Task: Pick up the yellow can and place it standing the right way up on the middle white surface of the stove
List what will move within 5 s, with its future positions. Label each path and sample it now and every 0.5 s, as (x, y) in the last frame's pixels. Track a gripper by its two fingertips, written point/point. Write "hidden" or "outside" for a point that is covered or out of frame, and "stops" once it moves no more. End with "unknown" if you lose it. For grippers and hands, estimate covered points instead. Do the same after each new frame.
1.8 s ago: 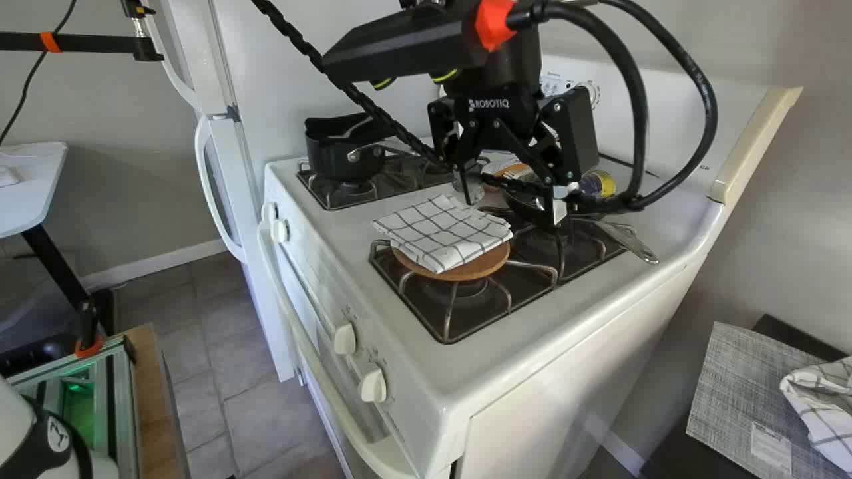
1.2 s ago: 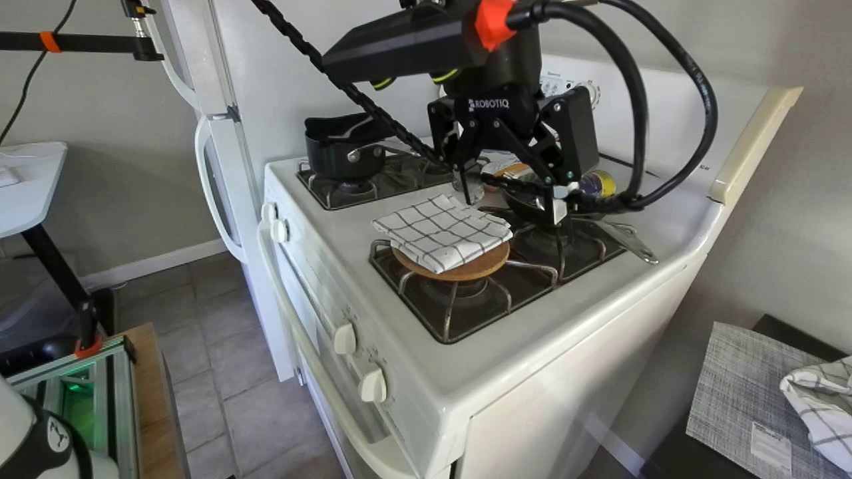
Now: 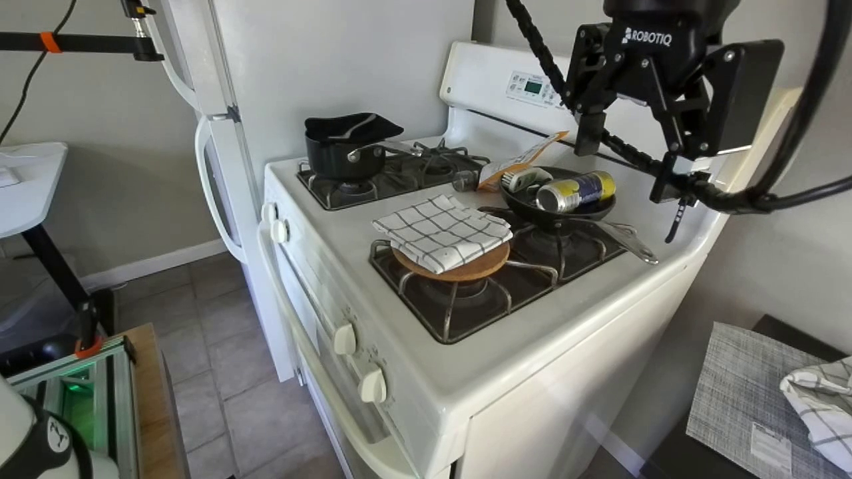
gripper: (667, 200)/(590, 158) (667, 196)/(591, 156) (728, 64)/(647, 46) outside outside (623, 89)/(577, 69) (614, 148)/(577, 125) (621, 160)/(583, 137) (623, 180)/(587, 157) (620, 185)/(585, 164) (621, 193)/(587, 174)

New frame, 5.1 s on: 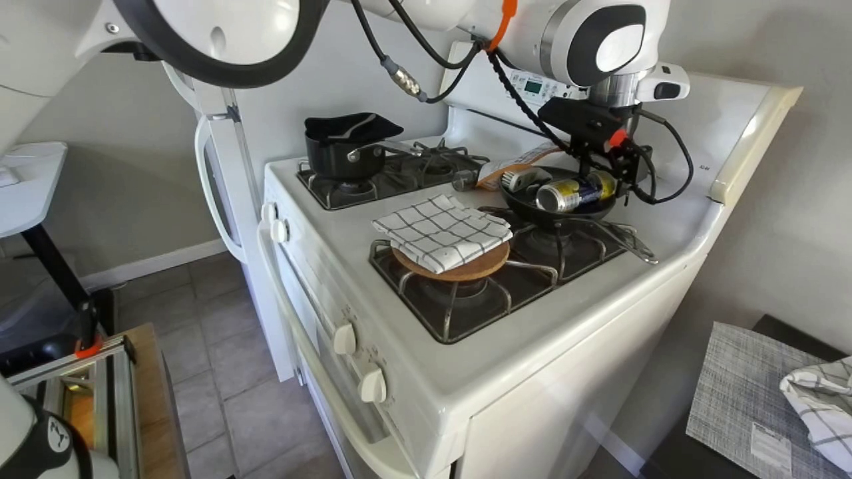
yellow can: (576, 192) (577, 191) (579, 180) (584, 165) (580, 163) (575, 163) (581, 161) (585, 174) (582, 188) (575, 192) (573, 193)
gripper: (620, 196)/(586, 177) (616, 194)/(591, 180) (620, 181)/(595, 168) (630, 143)/(603, 131) (619, 135)/(590, 125) (615, 129)/(585, 120) (609, 127)/(579, 118) (611, 135)/(580, 126) (601, 159)/(572, 148) (595, 156)/(556, 142) (589, 191)/(542, 170)

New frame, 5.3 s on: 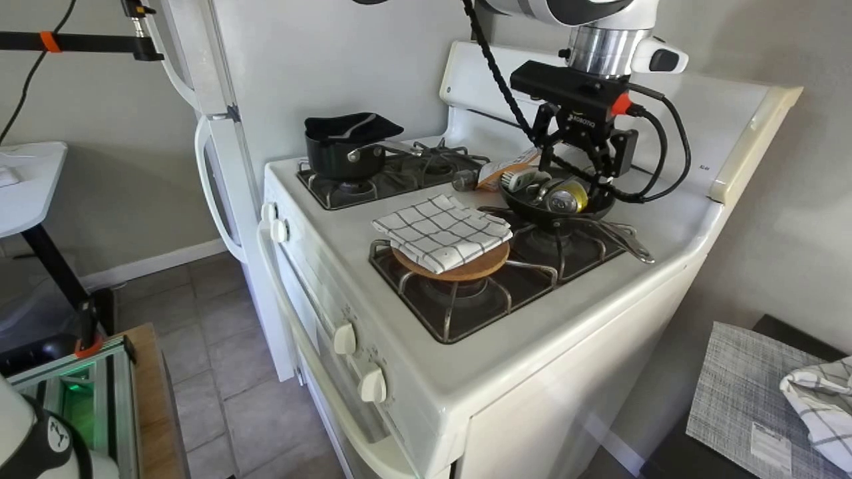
yellow can: (571, 194) (572, 194) (571, 194) (570, 195) (569, 195) (567, 196) (567, 188) (563, 157) (524, 108) (483, 101) (446, 96)
gripper: (593, 195)/(546, 173) (602, 195)/(554, 180) (601, 202)/(551, 188) (592, 203)/(544, 190) (585, 208)/(544, 195) (582, 216)/(545, 204) (579, 215)/(548, 203) (583, 179)/(549, 167) (536, 131)/(497, 118) (455, 91)/(416, 73) (461, 112)/(425, 94)

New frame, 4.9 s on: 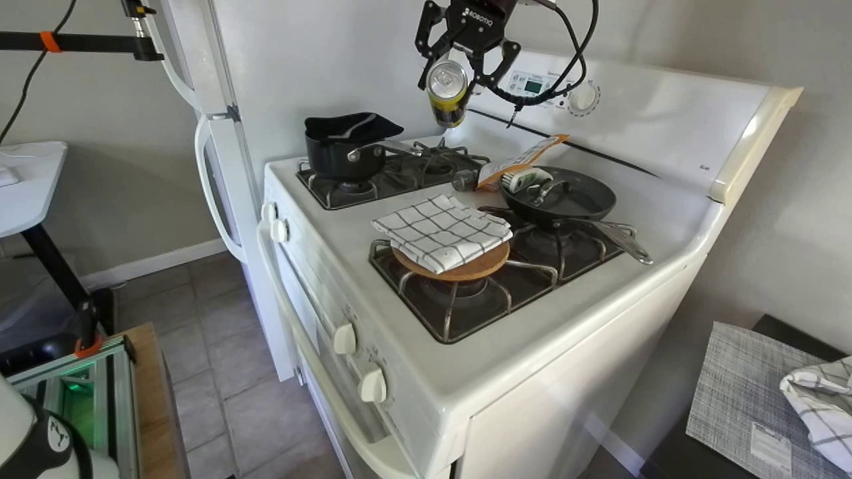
yellow can: (447, 94) (436, 109) (459, 120) (461, 130) (454, 137) (459, 148) (466, 161) (465, 169) stops
gripper: (461, 109)/(424, 92) (452, 113)/(413, 101) (482, 107)/(441, 108) (484, 116)/(444, 116) (476, 119)/(439, 121) (481, 131)/(449, 135) (488, 148)/(458, 151) (486, 157)/(457, 159) (486, 161)/(456, 163) (492, 156)/(448, 159) (494, 139)/(448, 144)

